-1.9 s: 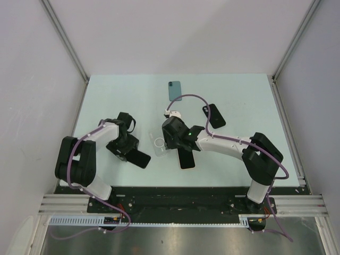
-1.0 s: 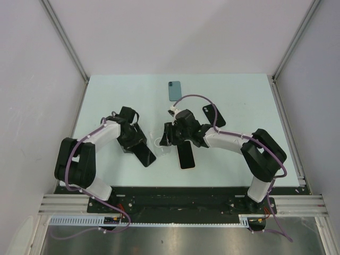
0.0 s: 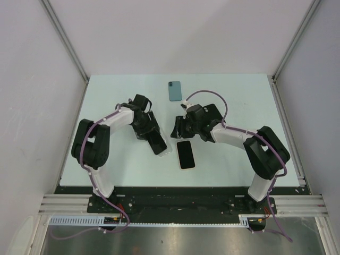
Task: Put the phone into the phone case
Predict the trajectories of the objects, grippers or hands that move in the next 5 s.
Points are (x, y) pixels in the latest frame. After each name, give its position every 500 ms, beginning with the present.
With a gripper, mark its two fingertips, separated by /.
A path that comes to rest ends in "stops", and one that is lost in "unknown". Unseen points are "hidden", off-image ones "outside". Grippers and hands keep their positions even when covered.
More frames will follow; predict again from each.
black phone: (156, 141) (155, 143) (154, 145) (153, 147) (152, 149) stops
clear phone case: (159, 142) (157, 144) (156, 146) (154, 147) (152, 149) stops
robot's left gripper: (148, 139)/(159, 133) (150, 138)/(164, 131) (140, 142)/(152, 135) (139, 150)/(148, 145) (147, 153)/(147, 153) (142, 156)/(149, 153) (149, 154)/(149, 154) (147, 153)/(147, 153) (142, 156)/(142, 156) (145, 158)/(145, 158) (142, 159)/(143, 158)
robot's right gripper: (171, 136)/(178, 136) (170, 136)/(177, 135) (165, 139)/(172, 138) (159, 149)/(163, 148) (156, 151)/(160, 151) (156, 151)/(160, 151) (156, 152)/(160, 152) (156, 153)/(160, 153) stops

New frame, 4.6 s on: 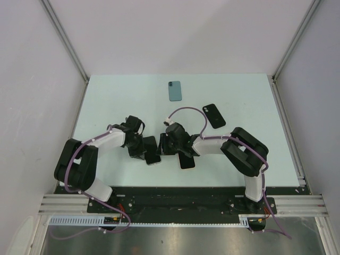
black phone: (151, 150) (151, 151) (153, 150) (154, 150) (154, 150) (154, 150) (154, 150) (155, 148) (158, 134) (158, 135) (157, 137)
clear phone case: (151, 150) (151, 151) (153, 150) (154, 150) (154, 150) (154, 150) (154, 150) (155, 148) (158, 134) (158, 135) (157, 137)
robot's left gripper: (145, 158)/(145, 158) (139, 157)/(143, 156) (142, 153)/(145, 152) (140, 149)/(145, 147) (146, 149)/(148, 149) (147, 150)/(148, 149) (147, 150)/(148, 149) (147, 153)/(151, 150) (145, 135)/(151, 132) (145, 130)/(149, 128) (147, 129)/(147, 129)
robot's right gripper: (156, 154)/(160, 154) (156, 156)/(160, 156) (157, 152)/(163, 152) (157, 151)/(163, 151) (156, 150)/(162, 151) (155, 148)/(160, 150) (154, 148)/(157, 149) (156, 149)/(157, 149) (159, 132)/(160, 132) (159, 133)/(159, 133) (158, 135)/(158, 136)

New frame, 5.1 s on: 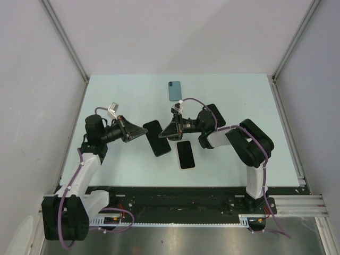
robot's left gripper: (147, 131)/(147, 131) (142, 131)/(145, 128) (143, 128)/(143, 126) (143, 127)/(143, 127) (142, 128)/(142, 126) (142, 126)/(141, 125) (142, 125)/(142, 125) (143, 131)/(143, 129) (148, 141)/(148, 140) (152, 145)/(152, 145) (151, 146)/(152, 144)

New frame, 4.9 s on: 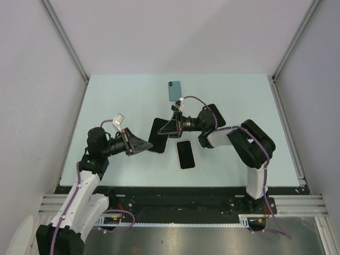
black phone: (159, 135) (163, 131) (159, 138) (160, 138) (158, 136) (157, 137) (156, 137) (156, 139) (156, 141) (157, 148) (158, 151)
clear phone case: (159, 136) (163, 131) (159, 139) (160, 138) (158, 137) (157, 137) (156, 137) (156, 140) (156, 141) (157, 148) (158, 151)
robot's left gripper: (151, 145)/(152, 145) (152, 144)/(152, 144) (152, 147)/(152, 147) (152, 147)/(152, 147) (151, 146)/(151, 145) (151, 144)/(152, 144) (151, 145)/(151, 145) (151, 144)/(152, 143) (152, 140)/(152, 140) stops
robot's right gripper: (158, 132)/(158, 133) (162, 128)/(161, 129) (158, 135)/(158, 136) (157, 134)/(157, 136) (155, 131)/(154, 133) (154, 132)/(154, 133) (153, 131)/(153, 133) (153, 135)/(152, 136) (153, 138)/(153, 139) (153, 146)/(153, 147) (154, 147)/(154, 148)

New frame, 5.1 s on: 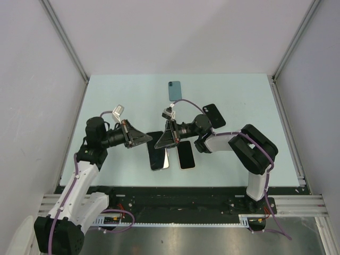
black phone: (158, 151) (160, 144) (161, 141) (161, 141) (162, 141) (161, 139) (159, 137) (158, 140) (157, 146) (156, 148) (156, 148)
clear phone case: (158, 151) (160, 145) (161, 141) (161, 142) (162, 142) (161, 139) (159, 137) (158, 140) (157, 146) (156, 148) (156, 148)
robot's left gripper: (151, 138)/(151, 137) (150, 141)/(152, 140) (152, 145)/(154, 144) (158, 146)/(158, 146) (158, 146)/(158, 146) (158, 146)/(158, 146) (154, 137)/(154, 137) (156, 144)/(156, 144) (153, 149)/(155, 147) (140, 141)/(150, 134) (139, 110)/(153, 104)
robot's right gripper: (154, 146)/(154, 147) (158, 139)/(158, 140) (158, 137)/(158, 138) (159, 136)/(158, 138) (162, 129)/(162, 131) (164, 125)/(163, 130) (180, 124)/(179, 131) (185, 119)/(193, 121) (199, 118)/(211, 120) (209, 117)/(223, 121) (209, 117)/(224, 119)

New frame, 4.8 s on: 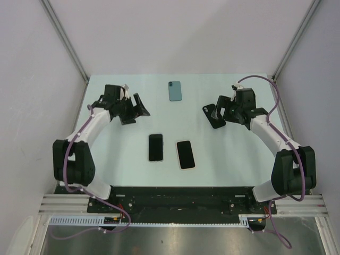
teal phone: (175, 91) (175, 91) (175, 91) (175, 91) (175, 91) (175, 95) (175, 109) (174, 117) stops
robot's left gripper: (136, 121)/(149, 115) (153, 98)/(167, 93) (167, 95)/(171, 93) (167, 92)/(169, 90) (167, 94)/(172, 90) (169, 101)/(173, 96) (173, 120)/(178, 116) (169, 126)/(175, 122) (164, 123)/(170, 119) (168, 121)/(172, 118) (169, 121)/(170, 121)
robot's right gripper: (212, 115)/(227, 118) (199, 120)/(214, 121) (196, 102)/(200, 105) (188, 88)/(192, 91) (178, 89)/(184, 93) (178, 96)/(182, 99) (179, 110)/(184, 113) (180, 118)/(185, 120) (181, 115)/(187, 117) (175, 114)/(181, 116) (177, 111)/(180, 115)

